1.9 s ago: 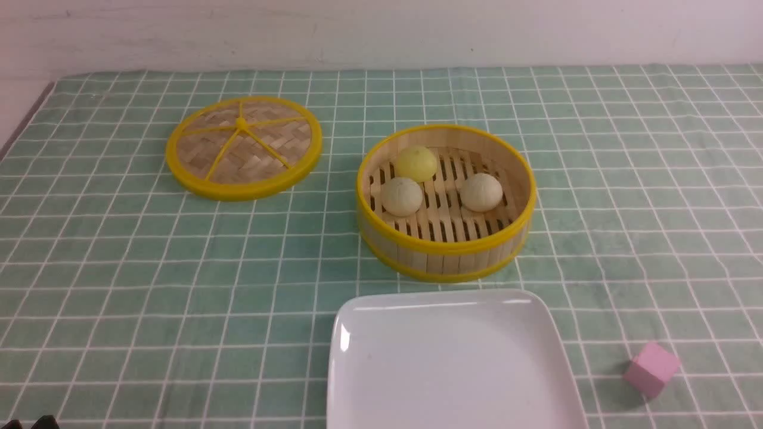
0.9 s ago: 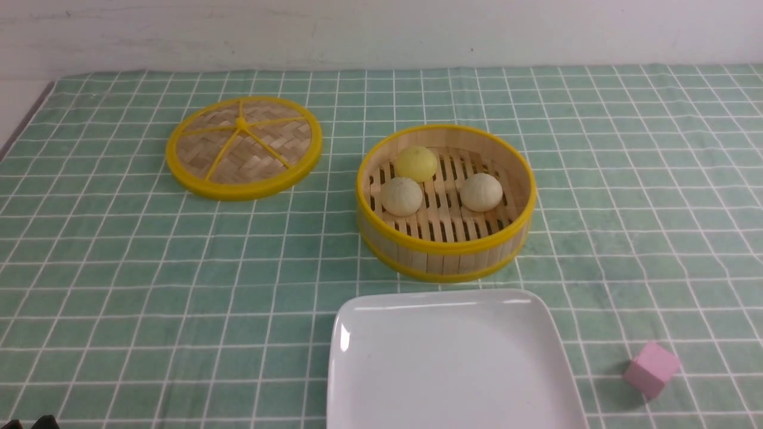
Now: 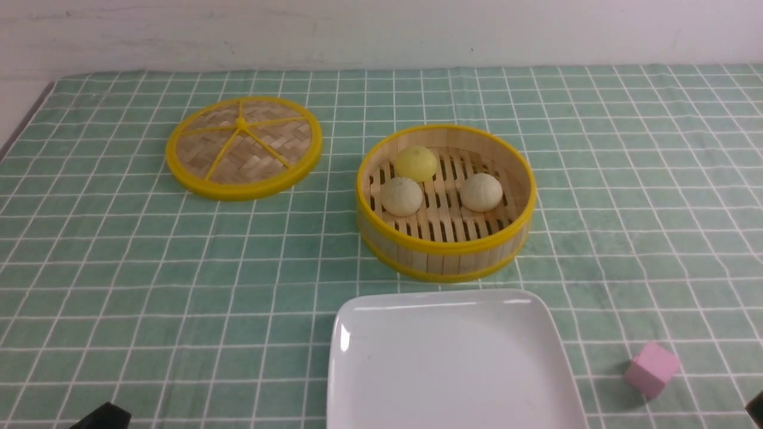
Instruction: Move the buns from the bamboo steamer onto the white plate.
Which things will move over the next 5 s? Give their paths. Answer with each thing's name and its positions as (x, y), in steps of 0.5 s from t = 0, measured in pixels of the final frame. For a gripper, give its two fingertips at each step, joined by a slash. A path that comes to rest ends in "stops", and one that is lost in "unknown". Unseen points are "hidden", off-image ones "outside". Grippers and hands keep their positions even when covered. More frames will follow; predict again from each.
white bun: (480, 192) (480, 192) (480, 192) (480, 192) (480, 192) (480, 192) (518, 157) (507, 311) (498, 361) (494, 373) (494, 373)
robot's left gripper: outside/(114, 416) (99, 411)/(104, 397) (123, 399)/(123, 399) (133, 377)/(145, 371) (126, 383)/(155, 368) (129, 382)/(157, 367) (131, 386)/(160, 371) (132, 390)/(161, 374) (129, 390)/(158, 375) (128, 352)/(136, 349) (228, 221)/(228, 221)
robot's right gripper: (752, 405)/outside outside outside (623, 341)/(624, 341) (526, 214)/(537, 210) (472, 190)/(500, 180) (510, 162)/(513, 161) (520, 292)/(525, 290) (471, 349)/(511, 329) (704, 296)/(708, 294) (734, 408)/(734, 408)

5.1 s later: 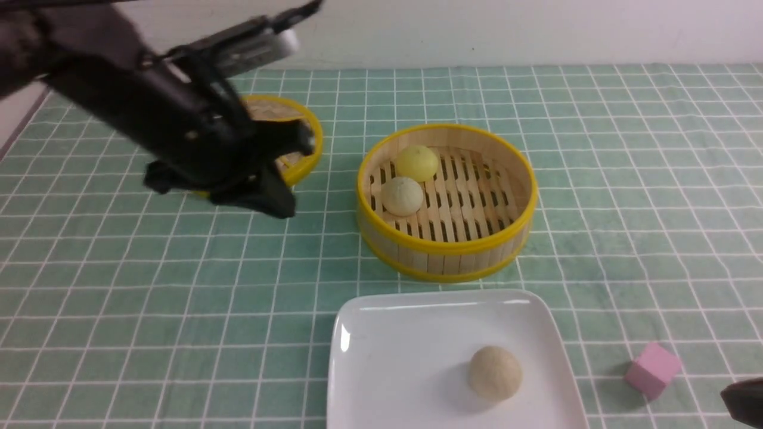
white bun: (402, 195) (402, 195) (404, 223) (410, 293) (416, 363) (417, 375) stops
yellow bun: (416, 163) (416, 163) hidden hidden hidden hidden (416, 163) (412, 180) (394, 261) (376, 342) (392, 385)
robot's left gripper: (287, 207)/(287, 207) (405, 167)/(436, 168) (407, 186)/(411, 187) (364, 80)/(367, 80) (414, 339)/(425, 342) (399, 266)/(442, 273) (420, 150)/(425, 149) (401, 152)/(434, 148) (408, 111)/(410, 111) (327, 207)/(329, 207) (393, 363)/(396, 363)

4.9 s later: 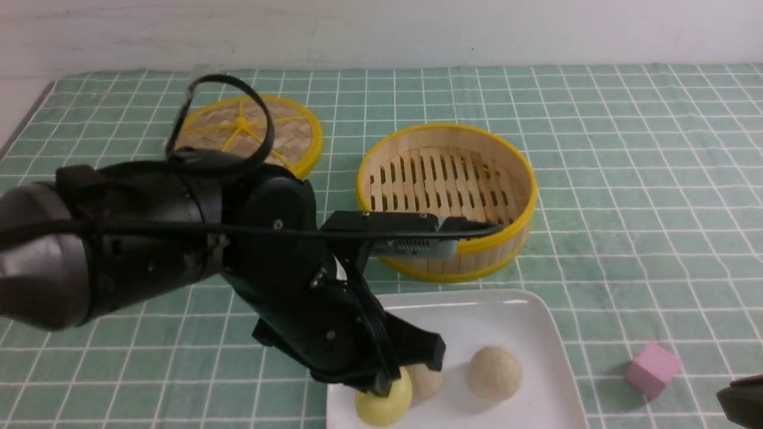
yellow bun: (384, 394) (423, 348) (448, 322) (450, 327) stops
robot's left gripper: (380, 384)/(383, 384) (455, 289)/(459, 289) (443, 307)/(467, 310) (437, 299)/(475, 304) (438, 300)/(469, 304) (446, 297)/(448, 298) (440, 268)/(441, 268) (359, 172)/(360, 172) (95, 175)/(95, 175) (138, 215)/(139, 215) (129, 293)/(131, 294)
robot's right gripper: (724, 406)/(736, 397) (722, 407)/(734, 398) (736, 402)/(748, 393) outside outside outside outside outside stops

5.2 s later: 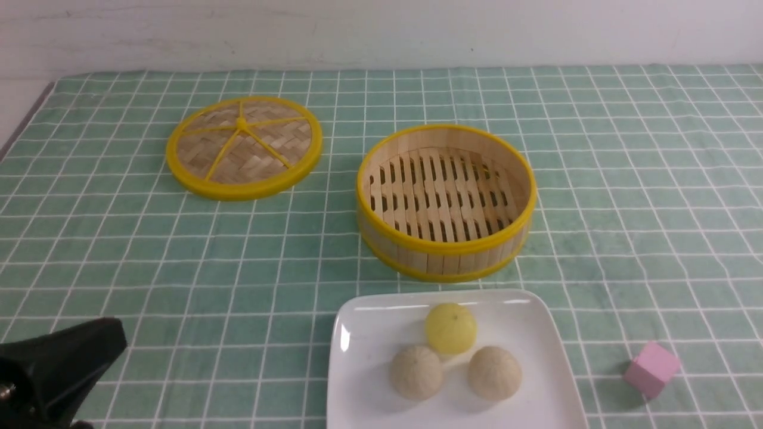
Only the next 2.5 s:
robot's left gripper: (114, 328)/(117, 329) (8, 409)/(14, 408) outside stops

